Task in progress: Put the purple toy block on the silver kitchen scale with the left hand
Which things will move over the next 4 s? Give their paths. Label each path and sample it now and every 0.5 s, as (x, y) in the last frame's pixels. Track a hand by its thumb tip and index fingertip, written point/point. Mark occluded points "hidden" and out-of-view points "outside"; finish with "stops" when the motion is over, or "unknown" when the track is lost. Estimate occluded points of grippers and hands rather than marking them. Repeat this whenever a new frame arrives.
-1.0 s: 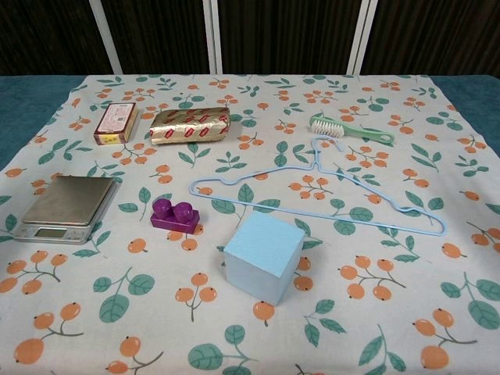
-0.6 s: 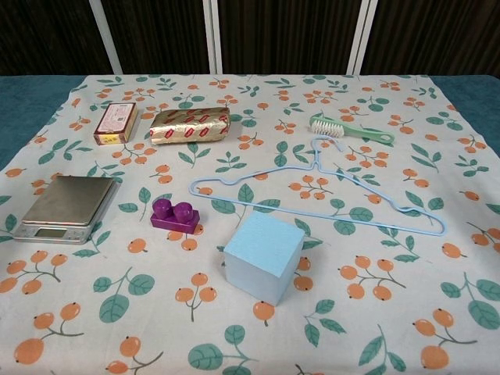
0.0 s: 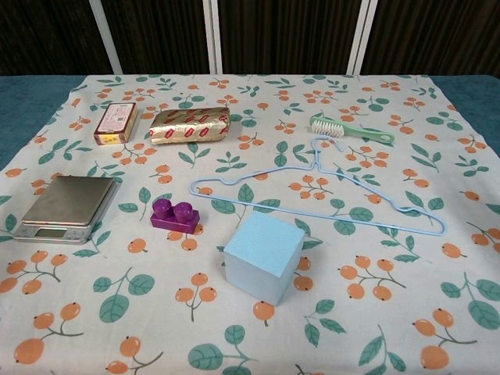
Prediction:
purple toy block: (175, 217) (175, 217) (175, 217) (175, 217) (175, 217) (166, 209) (120, 174) (43, 179) (61, 192)
left robot hand: outside (0, 129)/(18, 38) (84, 202)/(138, 130) (145, 225)/(185, 175) (164, 234)/(191, 201) (159, 223)/(181, 199) (117, 187)/(133, 163) (42, 191)/(58, 168) (52, 203)/(82, 168)

